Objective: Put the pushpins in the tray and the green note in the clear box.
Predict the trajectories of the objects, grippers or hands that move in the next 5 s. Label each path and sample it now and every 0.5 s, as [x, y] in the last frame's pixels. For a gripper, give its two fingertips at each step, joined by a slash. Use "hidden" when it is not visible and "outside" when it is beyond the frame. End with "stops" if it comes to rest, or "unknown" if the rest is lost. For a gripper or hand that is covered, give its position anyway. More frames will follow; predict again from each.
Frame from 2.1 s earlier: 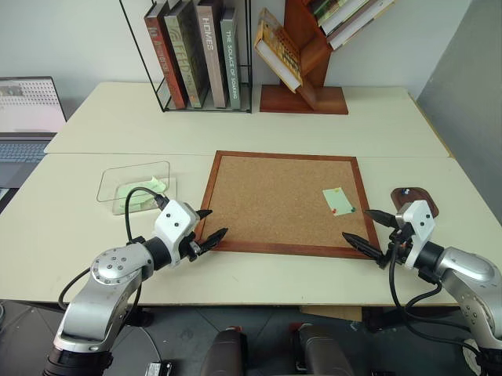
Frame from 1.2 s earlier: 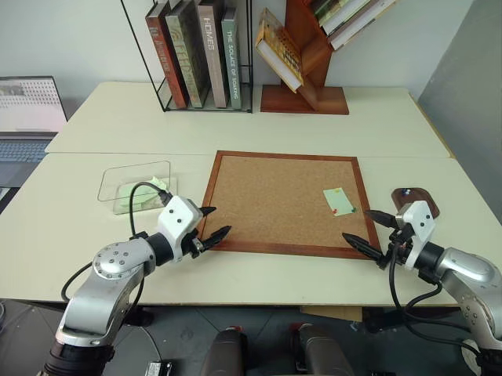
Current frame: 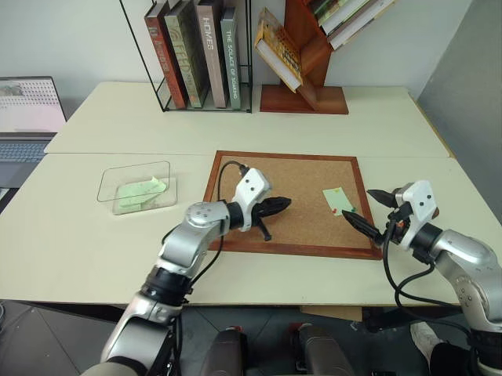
yellow pushpin: [336, 190] [336, 190] [335, 190] [333, 189] hidden hidden hidden hidden hidden [417, 208] hidden
left gripper: [290, 200]/[291, 202] [297, 210]/[297, 212] [296, 211]/[296, 214] [295, 211]/[295, 214] [293, 211]/[293, 214] [295, 213]/[295, 216] stops
right gripper: [366, 191]/[342, 211] [348, 179]/[325, 196] [340, 183]/[325, 193] [335, 185]/[330, 189] [332, 183]/[329, 185] [360, 173]/[358, 175] [415, 200]/[414, 203] [413, 198]/[411, 204] [404, 186]/[399, 202] [363, 197]/[343, 208] [361, 193]/[347, 201]

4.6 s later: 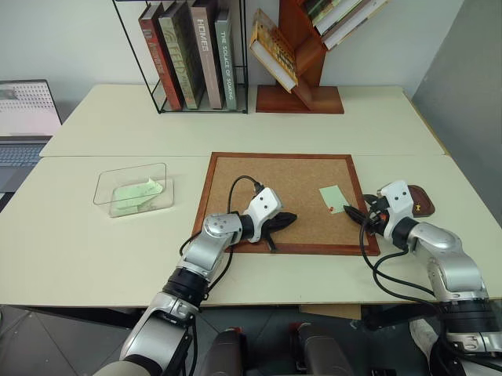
green paper note: [335, 200] [334, 200] [334, 200] [333, 200] [333, 200] [333, 200] [333, 200] [333, 200] [333, 197] [332, 192] [328, 188]
green pushpin: [350, 207] hidden hidden hidden hidden hidden [411, 202] stops
left gripper: [296, 215]/[296, 217] [296, 215]/[296, 217] [296, 215]/[296, 218] [296, 215]/[296, 218] [296, 215]/[296, 218] [296, 215]/[296, 218] [296, 215]/[296, 218] [296, 215]/[296, 218] [295, 215]/[295, 218] [292, 211]/[293, 214] [290, 195]/[296, 207]
right gripper: [362, 196]/[344, 206] [360, 193]/[348, 199] [358, 189]/[353, 193] [370, 184]/[365, 187] [388, 181]/[376, 188] [406, 177]/[388, 189] [357, 195]/[341, 205] [336, 203]/[326, 211] [330, 200]/[325, 205] [326, 194]/[324, 196] [322, 189]/[320, 191]

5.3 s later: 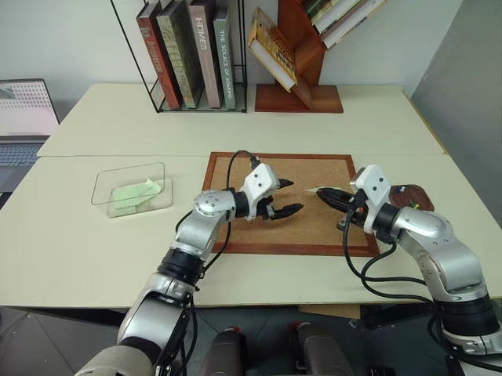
green paper note: [324, 190] [319, 191] [315, 193] [310, 195] [306, 196] [301, 192] [301, 190] [251, 176] [156, 163] [125, 178] [133, 197]
left gripper: [294, 183]/[304, 205] [306, 185]/[312, 202] [313, 191]/[316, 199] [313, 199]/[315, 201] [305, 199]/[307, 201] [300, 196]/[301, 198] [300, 193]/[301, 196] [251, 179]/[252, 182] [159, 169]/[162, 171] [119, 172]/[132, 176] [142, 163]/[168, 173]
right gripper: [318, 190]/[316, 192] [313, 190]/[311, 192] [310, 188]/[308, 191] [321, 182]/[319, 185] [374, 171]/[373, 173] [408, 207]/[406, 209] [406, 201]/[400, 210] [366, 173]/[355, 189] [302, 163]/[288, 198] [286, 170]/[274, 204] [299, 167]/[283, 198]

